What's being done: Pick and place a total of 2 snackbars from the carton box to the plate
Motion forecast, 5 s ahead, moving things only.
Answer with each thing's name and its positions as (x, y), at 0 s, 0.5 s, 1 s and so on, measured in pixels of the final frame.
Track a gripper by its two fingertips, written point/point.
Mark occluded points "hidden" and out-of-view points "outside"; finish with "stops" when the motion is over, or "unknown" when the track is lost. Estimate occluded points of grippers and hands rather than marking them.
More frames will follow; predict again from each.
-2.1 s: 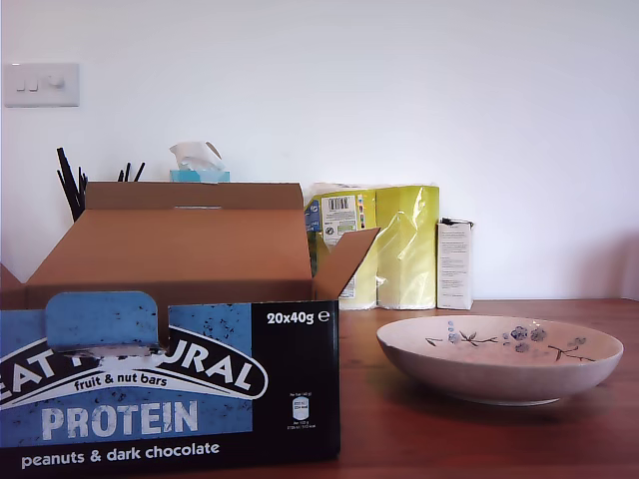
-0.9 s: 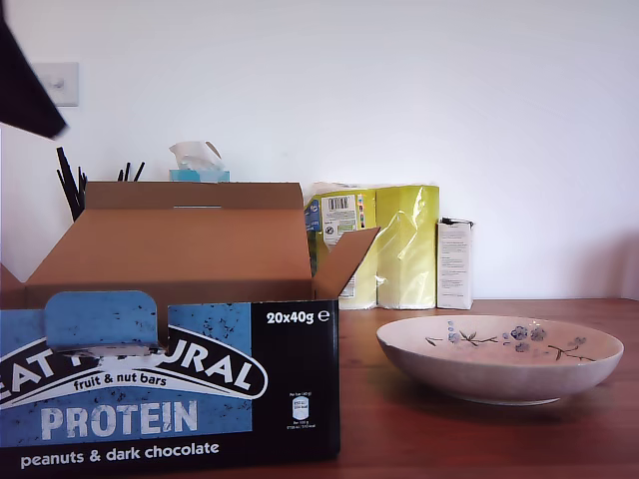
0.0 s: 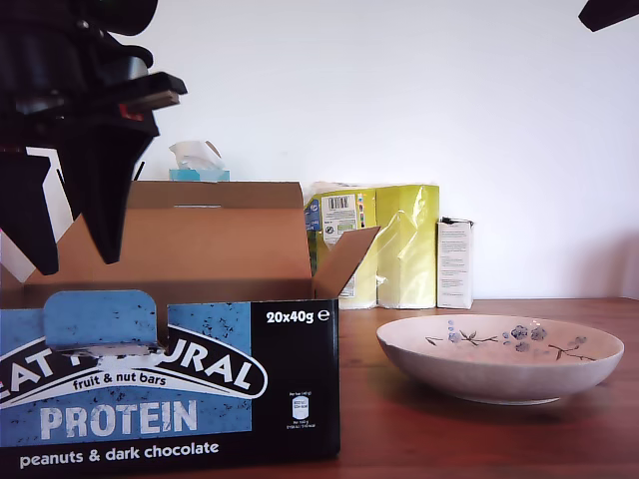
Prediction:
Eat Natural carton box: (165, 330) (165, 330) (165, 330) (159, 331) (131, 332) (162, 332) (193, 332) (205, 332) stops
left gripper: (50, 272)/(112, 261) (73, 309)/(146, 295) (71, 332)/(145, 323) (62, 344)/(135, 338) (34, 352)/(109, 348) (77, 343)/(136, 338) (130, 321)/(167, 314) (176, 276)/(197, 271) (132, 295)/(192, 287) (125, 333)/(196, 328) (129, 339)/(195, 334)

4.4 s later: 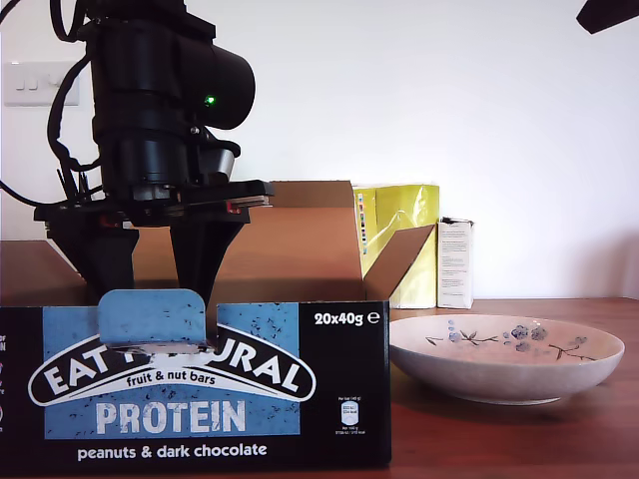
blue wrapped snack bar: hidden hidden hidden hidden hidden (229, 117) (366, 38) (502, 108) (569, 237) (539, 301) (531, 309)
left gripper: (124, 332)/(196, 326) (128, 338)/(195, 333) (133, 344)/(195, 340) (149, 299)/(205, 295) (177, 205)/(224, 201) (224, 113)/(263, 108) (352, 28)/(384, 20) (483, 105)/(519, 94) (554, 224)/(590, 224) (529, 292)/(566, 297) (522, 301)/(560, 304)

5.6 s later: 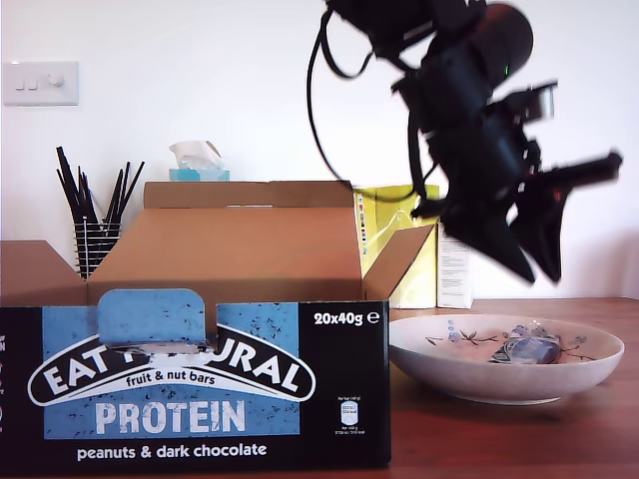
left gripper: (532, 281)/(556, 280) (538, 183)/(553, 180) (523, 135)/(533, 130) (412, 155)/(422, 149) (243, 180)/(253, 174) (158, 217)/(171, 212) (173, 213)/(185, 209) (188, 210)/(200, 206) (149, 254)/(183, 248) (111, 299)/(167, 290) (95, 322)/(160, 312)

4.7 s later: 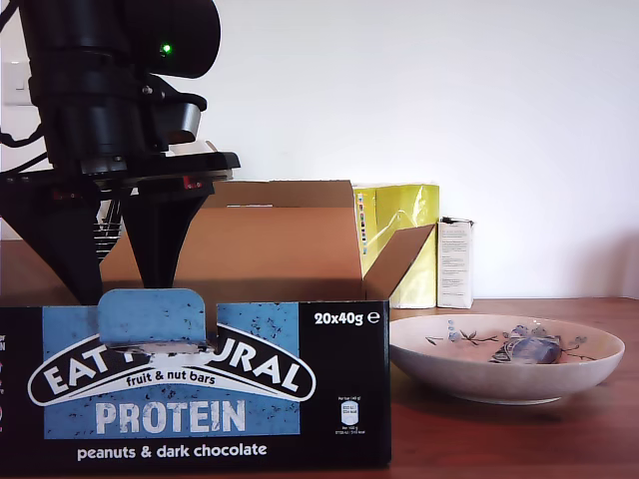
Eat Natural carton box: (205, 332) (205, 332) (205, 332) (211, 332) (221, 331) stops
left gripper: (96, 316)/(161, 306) (95, 325)/(159, 316) (93, 334)/(157, 325) (105, 333)/(166, 325) (125, 325)/(183, 317) (126, 324)/(189, 315) (134, 311)/(192, 303) (130, 330)/(191, 323) (136, 351)/(187, 347) (150, 354)/(173, 351) (180, 245)/(201, 241)

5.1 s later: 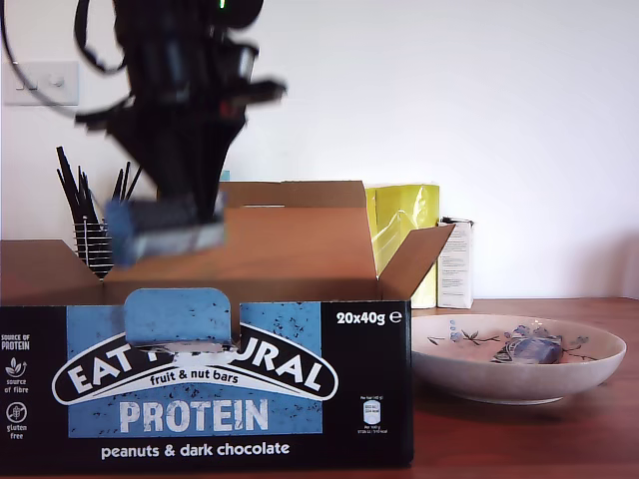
blue, black and white snack bar: (165, 227) (366, 116) (482, 114) (462, 217) (450, 303) (454, 339) stops
left gripper: (186, 224)/(207, 220) (366, 92)/(390, 88) (476, 84)/(498, 80) (459, 193)/(482, 190) (446, 258)/(472, 257) (448, 258)/(472, 260) (504, 192)/(517, 189) (471, 180)/(480, 175) (297, 78)/(304, 70) (107, 62)/(113, 53) outside
right gripper: outside outside outside outside outside outside outside outside (611, 29)/(618, 41) (634, 26)/(637, 36) outside

